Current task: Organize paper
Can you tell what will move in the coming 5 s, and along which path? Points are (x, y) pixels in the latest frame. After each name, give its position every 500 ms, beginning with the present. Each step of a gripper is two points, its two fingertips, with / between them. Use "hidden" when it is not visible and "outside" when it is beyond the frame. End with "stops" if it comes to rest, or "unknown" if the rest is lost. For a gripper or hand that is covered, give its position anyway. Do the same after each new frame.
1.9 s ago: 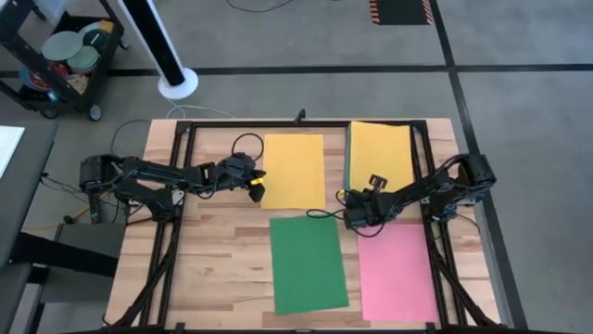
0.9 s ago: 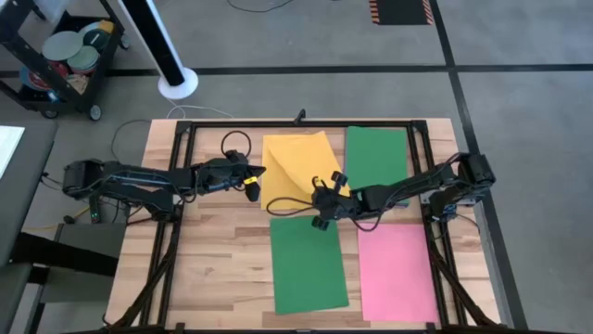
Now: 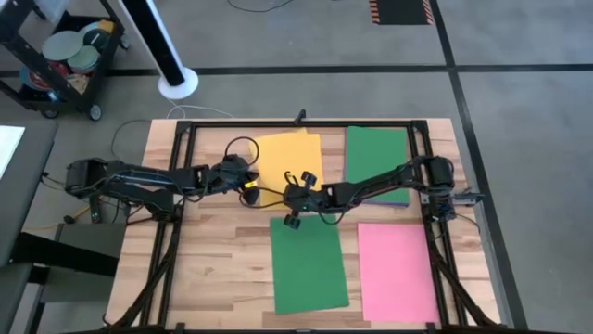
robot's left gripper: (259, 174)/(259, 174) (257, 175)/(257, 175) (247, 172)/(247, 172) (247, 163)/(247, 163) (244, 155)/(244, 155) (250, 152)/(250, 152) (261, 146)/(261, 146) stops
robot's right gripper: (283, 197)/(283, 197) (282, 195)/(283, 194) (282, 200)/(284, 193) (314, 176)/(314, 176) (330, 177)/(330, 177) (327, 183)/(327, 183) (325, 188)/(325, 188) (336, 171)/(336, 171) (334, 161)/(334, 161) stops

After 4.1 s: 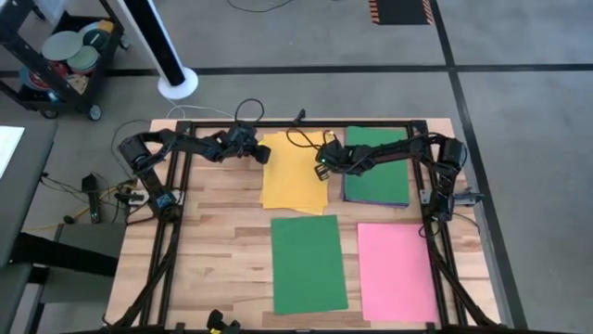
robot's left gripper: (262, 146)/(262, 146) (266, 146)/(266, 146) (262, 148)/(262, 148) (265, 146)/(265, 146) (263, 141)/(263, 141) (257, 144)/(257, 144) (262, 143)/(262, 143) (263, 143)/(263, 143) (265, 144)/(265, 144) (259, 144)/(259, 144) (246, 170)/(246, 170)
robot's right gripper: (333, 161)/(333, 161) (329, 160)/(329, 160) (331, 159)/(331, 159) (327, 158)/(327, 158) (325, 159)/(325, 159) (330, 159)/(330, 159) (326, 157)/(326, 157) (329, 158)/(329, 158) (322, 156)/(322, 156) (328, 156)/(328, 156) (332, 183)/(332, 183)

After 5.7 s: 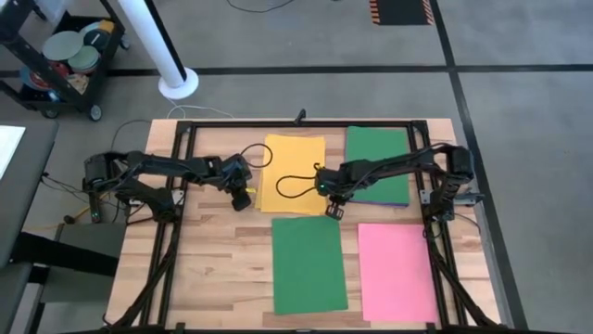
yellow paper sheet: (290, 173) (290, 173) (290, 173) (288, 173) (289, 173) (292, 173) (300, 173) (303, 174) (302, 173) (301, 170) (301, 168)
robot's left gripper: (246, 193)/(246, 193) (247, 192)/(247, 192) (249, 194)/(249, 194) (251, 194)/(251, 194) (251, 195)/(251, 195) (256, 197)/(256, 197) (271, 201)/(271, 201) (270, 187)/(270, 187) stops
robot's right gripper: (333, 200)/(333, 200) (329, 202)/(329, 202) (328, 203)/(328, 203) (317, 206)/(317, 206) (323, 207)/(323, 207) (327, 204)/(327, 204) (314, 204)/(314, 204) (315, 200)/(315, 200) (316, 200)/(316, 200) (318, 193)/(318, 193) (318, 190)/(318, 190)

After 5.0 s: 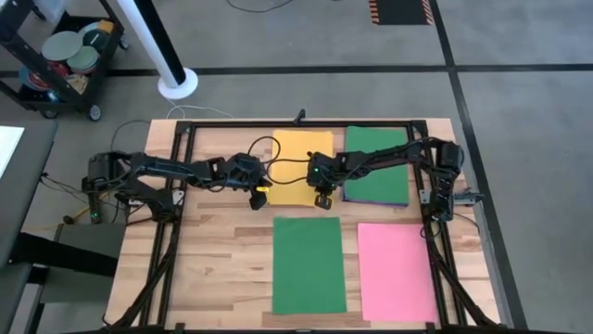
green paper sheet: (376, 164) (376, 164) (376, 164) (376, 164) (376, 164) (375, 164) (366, 173) (344, 201) (325, 237) (312, 260) (310, 266)
robot's right gripper: (318, 190)/(318, 190) (316, 184)/(316, 184) (340, 193)/(340, 193) (348, 196)/(350, 192) (347, 198)/(349, 192) (349, 196)/(350, 193) (346, 192)/(346, 192) (329, 229)/(329, 229) (300, 275)/(300, 275) (285, 296)/(285, 296) (285, 300)/(285, 300)

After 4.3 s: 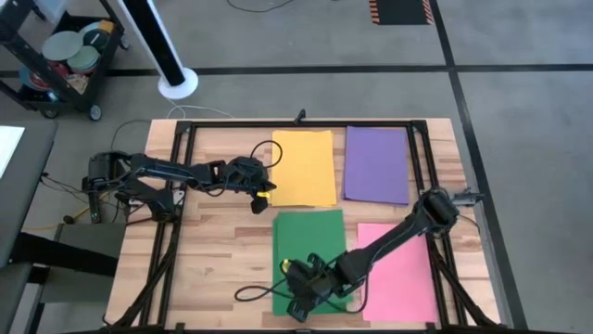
green paper sheet: (313, 257) (311, 263) (309, 270) stops
robot's left gripper: (276, 188)/(276, 188) (276, 189)/(276, 189) (277, 190)/(277, 190) (277, 190)/(277, 190) (277, 197)/(277, 197) (280, 200)/(280, 200) (279, 202)/(279, 202) (280, 197)/(280, 197) (276, 185)/(276, 185) stops
robot's right gripper: (289, 291)/(289, 291) (284, 298)/(284, 298) (286, 304)/(286, 304) (285, 309)/(287, 304) (287, 302)/(288, 299) (312, 261)/(312, 261) (329, 232)/(329, 232) (339, 214)/(339, 214) (347, 204)/(348, 200) (344, 200)/(346, 194) (349, 190)/(350, 190)

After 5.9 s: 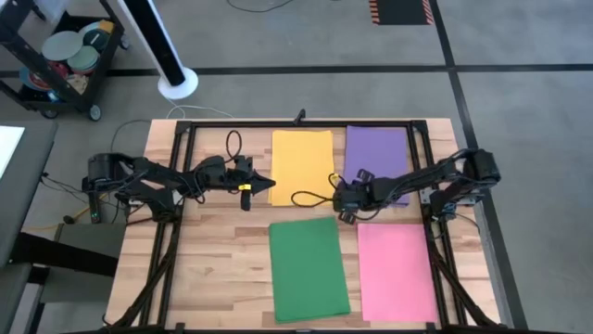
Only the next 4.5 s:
purple paper sheet: (376, 165) (373, 163) (347, 159) (311, 158) (277, 159) (255, 161) (242, 164) (237, 166) stops
robot's left gripper: (276, 184)/(276, 184) (276, 184)/(276, 184) (272, 179)/(272, 179) (251, 170)/(251, 170) (237, 168)/(237, 168) (235, 172)/(235, 172) (237, 174)/(237, 174) (243, 183)/(243, 183) (248, 195)/(248, 195) (249, 196)/(249, 196)
robot's right gripper: (345, 198)/(348, 190) (346, 190)/(346, 190) (332, 177)/(332, 177) (300, 172)/(300, 172) (255, 178)/(255, 178) (237, 182)/(237, 182) (233, 177)/(234, 175) (236, 189)/(237, 181) (256, 190)/(256, 190) (272, 203)/(272, 203)

